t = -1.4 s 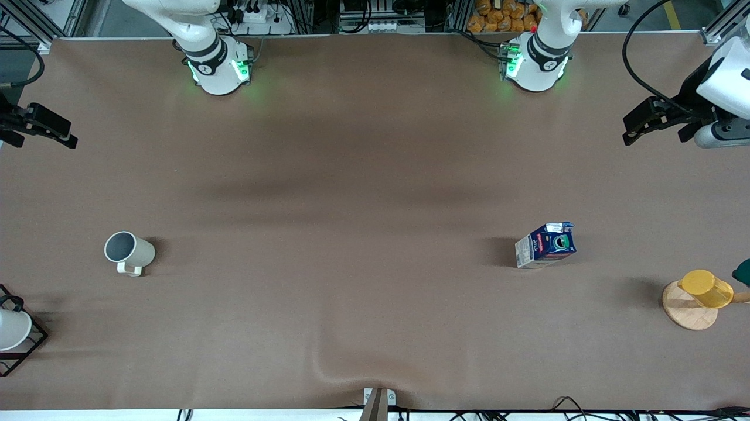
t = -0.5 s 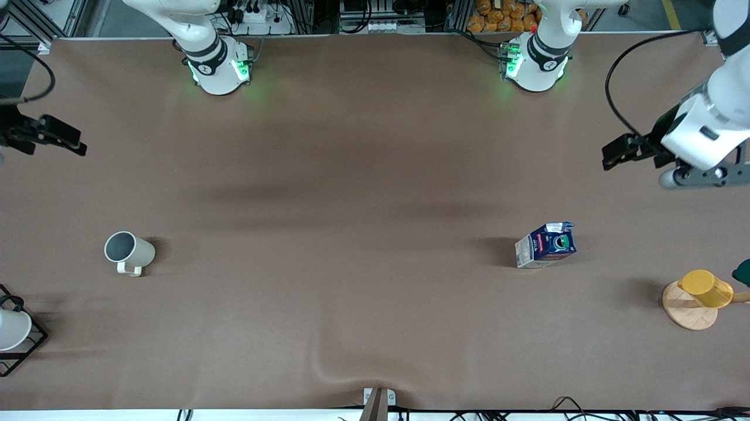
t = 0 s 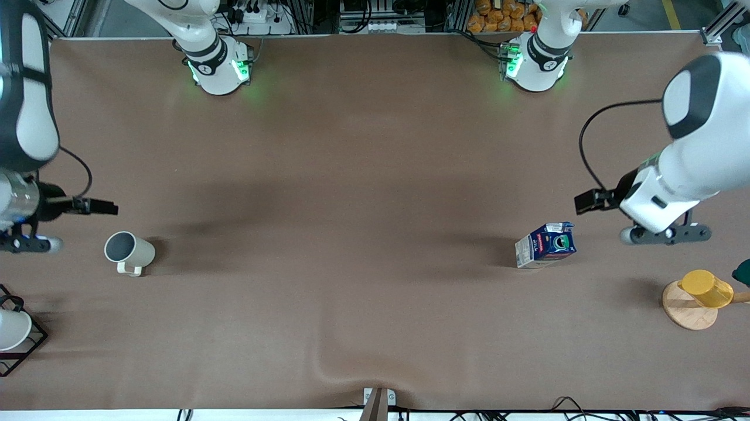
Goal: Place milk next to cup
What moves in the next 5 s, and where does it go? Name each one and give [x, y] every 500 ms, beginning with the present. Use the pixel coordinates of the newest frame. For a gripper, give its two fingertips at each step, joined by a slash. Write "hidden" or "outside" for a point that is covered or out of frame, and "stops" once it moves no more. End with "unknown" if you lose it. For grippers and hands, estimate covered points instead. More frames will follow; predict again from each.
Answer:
white mug: [129, 251] [129, 251] [129, 251] [129, 251] [127, 250] [124, 249] [156, 247] [192, 245] [259, 236] [315, 233] [337, 236]
blue and white milk carton: [545, 246] [545, 246] [545, 246] [545, 246] [545, 246] [545, 246] [548, 247] [552, 249] [549, 244] [535, 238] [516, 233]
robot's left gripper: [580, 210]/[623, 208] [562, 235]/[602, 233] [552, 240]/[589, 238] [547, 243]/[583, 242] [544, 242]/[580, 241] [545, 242]/[576, 240] [551, 243]/[569, 242] [559, 244]/[576, 244] [555, 239]/[573, 239] [538, 233]/[556, 231] [519, 226]/[537, 225]
robot's right gripper: [77, 208]/[114, 209] [75, 241]/[109, 238] [79, 255]/[112, 249] [97, 254]/[124, 247] [113, 250]/[116, 249] [110, 251]/[111, 250] [121, 247]/[123, 247] [178, 245]/[180, 245] [246, 233]/[248, 233] [305, 230]/[306, 230] [327, 229]/[328, 230]

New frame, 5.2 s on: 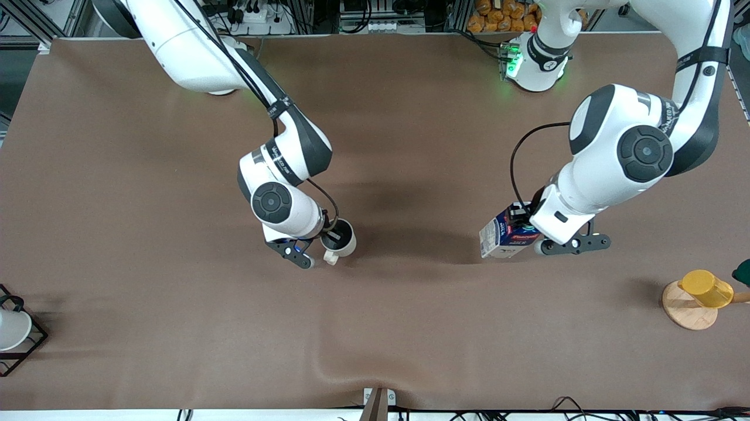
white mug: [339, 239] [353, 239] [368, 240] stops
blue and white milk carton: [510, 230] [493, 226] [476, 221] [442, 204] [415, 193] [390, 187] [376, 186] [370, 192] [370, 195] stops
robot's left gripper: [514, 225]/[532, 223] [504, 221]/[522, 220] [480, 212]/[498, 211] [442, 195]/[460, 193] [411, 185]/[428, 183] [386, 178]/[403, 178] [370, 176]/[386, 176] [364, 183]/[380, 181] [364, 187]/[380, 184] stops
robot's right gripper: [328, 230]/[329, 231] [359, 229]/[360, 230] [356, 225]/[365, 236] [351, 216]/[372, 240] [301, 223]/[329, 243] [211, 239]/[243, 250] [113, 226]/[152, 224] [54, 194]/[103, 185] [67, 170]/[116, 166] [50, 160]/[99, 158] [47, 155]/[94, 156]

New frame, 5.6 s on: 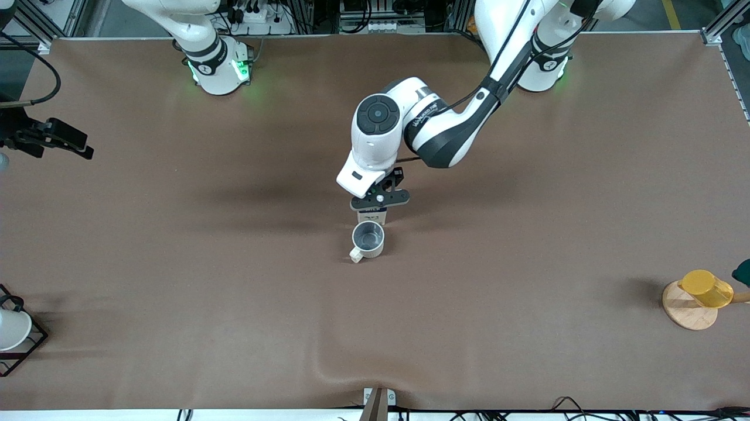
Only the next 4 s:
robot's left gripper: [361, 193]/[380, 190] [346, 195]/[381, 190] [355, 183]/[396, 178] [438, 180]/[482, 168] [567, 171]/[612, 154] [636, 159]/[685, 143] [650, 152]/[699, 138] [652, 146]/[702, 135] [655, 150]/[705, 138]

